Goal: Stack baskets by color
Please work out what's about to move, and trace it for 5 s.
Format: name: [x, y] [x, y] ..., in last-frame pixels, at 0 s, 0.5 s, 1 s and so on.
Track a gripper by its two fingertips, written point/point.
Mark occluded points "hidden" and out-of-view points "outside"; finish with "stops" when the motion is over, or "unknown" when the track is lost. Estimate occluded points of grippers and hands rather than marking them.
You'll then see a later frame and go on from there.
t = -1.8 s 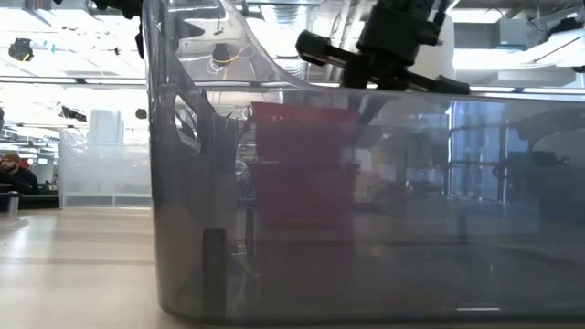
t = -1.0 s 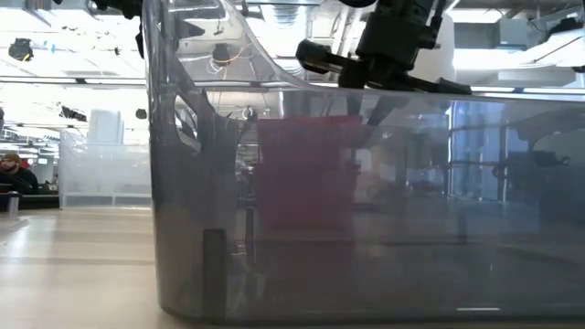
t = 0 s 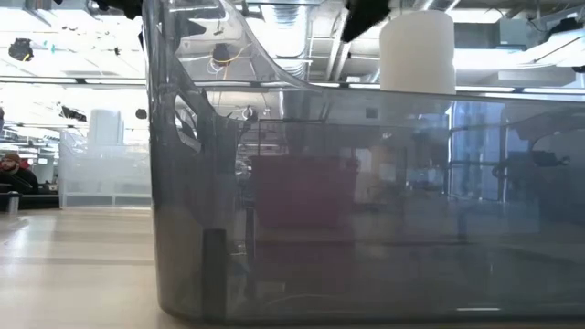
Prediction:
translucent gray basket: [366, 190] [366, 190] [366, 190] [361, 191] [324, 116] [287, 41] [284, 38] [318, 43] [316, 55] [285, 51] [274, 48]
robot's left gripper: [202, 30]/[199, 4] [205, 34]/[201, 10] [206, 34]/[199, 8] [206, 34]/[198, 6] [207, 28]/outside outside [271, 46]/[261, 20] [298, 32]/[289, 9] [297, 64]/[291, 47] [282, 78]/[276, 64] [277, 75]/[277, 75]
robot's right gripper: [357, 25]/[346, 44] [473, 32]/[435, 71] [434, 88]/[414, 112] [419, 142]/[411, 150] [389, 67]/[388, 68] [339, 59]/[339, 59] [325, 43]/[325, 43] [330, 45]/[330, 45] [326, 44]/[326, 44] [313, 43]/[313, 43] [305, 36]/[305, 37]

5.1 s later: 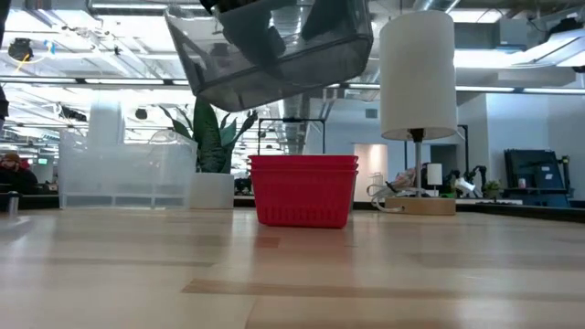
translucent gray basket: [272, 48] [278, 40] [299, 43] [315, 85] [314, 125] [310, 151] [310, 154] [309, 161] [306, 165] hidden hidden
robot's left gripper: [277, 75]/[277, 75] [284, 57]/[284, 57] [293, 51]/[293, 51] [304, 97]/[304, 97] [301, 120]/[301, 120] [297, 142]/[297, 142] [297, 143]/[297, 143] [298, 150]/[298, 150] [297, 155]/[297, 155] [298, 145]/[300, 143] [294, 82]/[298, 68]
robot's right gripper: [304, 35]/[304, 38] [348, 12]/[351, 35] outside/[387, 3] [391, 17]/[397, 35] [402, 22]/[406, 42] [401, 22]/[405, 41] [401, 22]/[405, 40] [402, 22]/[405, 40] [405, 17]/[408, 36] stops

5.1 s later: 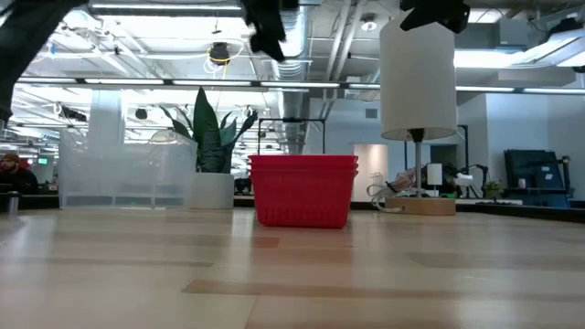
translucent gray basket: hidden hidden hidden hidden [2, 142] [3, 151] [5, 157] [5, 157] [11, 174] [64, 90] [145, 9]
robot's left gripper: [283, 61]/[284, 42] outside outside outside outside outside outside outside outside outside outside
robot's right gripper: [401, 9]/[402, 28] outside/[402, 18] outside/[386, 12] outside/[382, 10] outside/[383, 9] outside/[382, 9] outside/[383, 9] [380, 9]/[381, 27] [378, 7]/[377, 25] outside outside

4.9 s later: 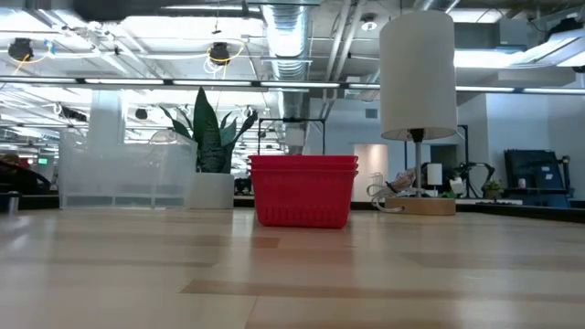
translucent gray basket: hidden hidden hidden hidden [297, 182] [288, 182] [279, 181] [273, 181] [283, 181] [293, 182] [287, 181]
translucent gray basket: [114, 3] [269, 32] [303, 102] [297, 114] [292, 125] [286, 137] [280, 149] [278, 155] [291, 139] [303, 123] [285, 126]
robot's left gripper: outside [281, 18]/[281, 18] [309, 88]/[309, 88] [301, 121]/[301, 121] [299, 116]/[299, 116] [288, 148]/[288, 148] [287, 157]/[287, 157] [280, 157]/[280, 157] [309, 148]/[309, 148] [306, 119]/[306, 119] [288, 119]/[288, 119]
robot's right gripper: outside outside [376, 11]/[382, 27] [376, 22]/[381, 33] [376, 23]/[381, 33] [378, 24]/[383, 35] [387, 33]/[391, 43] [398, 44]/[402, 53] [405, 50]/[409, 59] stops

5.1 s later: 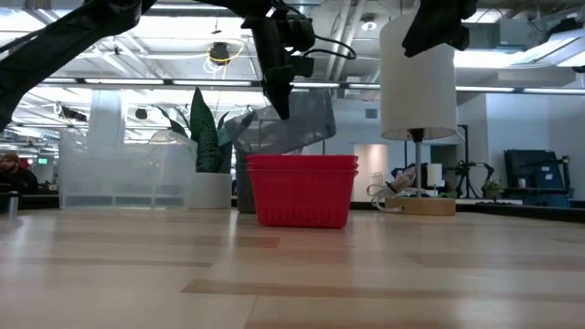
red plastic basket: [304, 186] [304, 186] [304, 186] [304, 186] [304, 186] [304, 186] [304, 186] [302, 186] [283, 185] [270, 185] [266, 185]
red plastic basket: [303, 191] [303, 191] [303, 191] [303, 191] [303, 191] [303, 191] [303, 191] [301, 191] [283, 190] [270, 190] [266, 190]
red plastic basket: [303, 196] [303, 196] [303, 196] [303, 196] [303, 196] [303, 196] [303, 196] [301, 196] [283, 196] [270, 196] [266, 196]
translucent gray basket: [285, 181] [262, 180] stops
translucent gray basket: [282, 127] [263, 151] [260, 164] [259, 169] stops
robot's left gripper: [286, 121]/[286, 121] [273, 137]/[273, 137] [281, 145]/[280, 145] [311, 126]/[312, 127] [273, 59]/[276, 47] [241, 26]/[241, 8] [229, 47]/[230, 26] [225, 33]/[225, 11] [222, 27]/[221, 3] [221, 29]/[220, 5] [210, 24]/[208, 1]
robot's right gripper: [402, 47]/[405, 56] [401, 46]/[405, 55] [401, 46]/[405, 55] [401, 46]/[405, 55] [333, 54]/[336, 65] [328, 117]/[333, 124] [364, 168]/[365, 169] [347, 187]/[348, 187] [335, 176]/[335, 176] [335, 171]/[336, 171] [349, 196]/[349, 196]

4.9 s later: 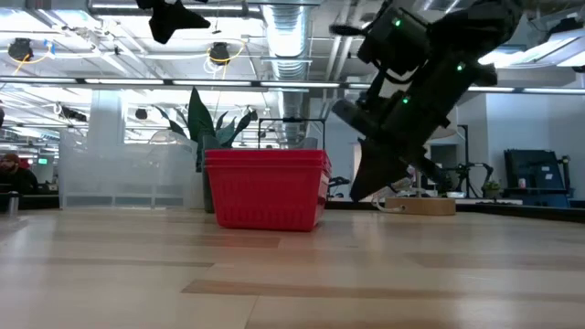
robot's left gripper: [211, 26]/[209, 2] [207, 26]/[205, 2] [204, 27]/[201, 4] [209, 4]/outside [173, 18]/outside [150, 26]/[149, 24] [154, 48]/[154, 48] [163, 88]/[163, 88] [165, 93]/[165, 93] stops
robot's right gripper: [351, 193]/[352, 193] [322, 191]/[322, 191] [321, 182]/[321, 182] [331, 87]/[331, 87] [393, 29]/[393, 29] [437, 66]/[437, 66] [454, 99]/[454, 99] [454, 103]/[454, 103] [453, 105]/[451, 107] stops

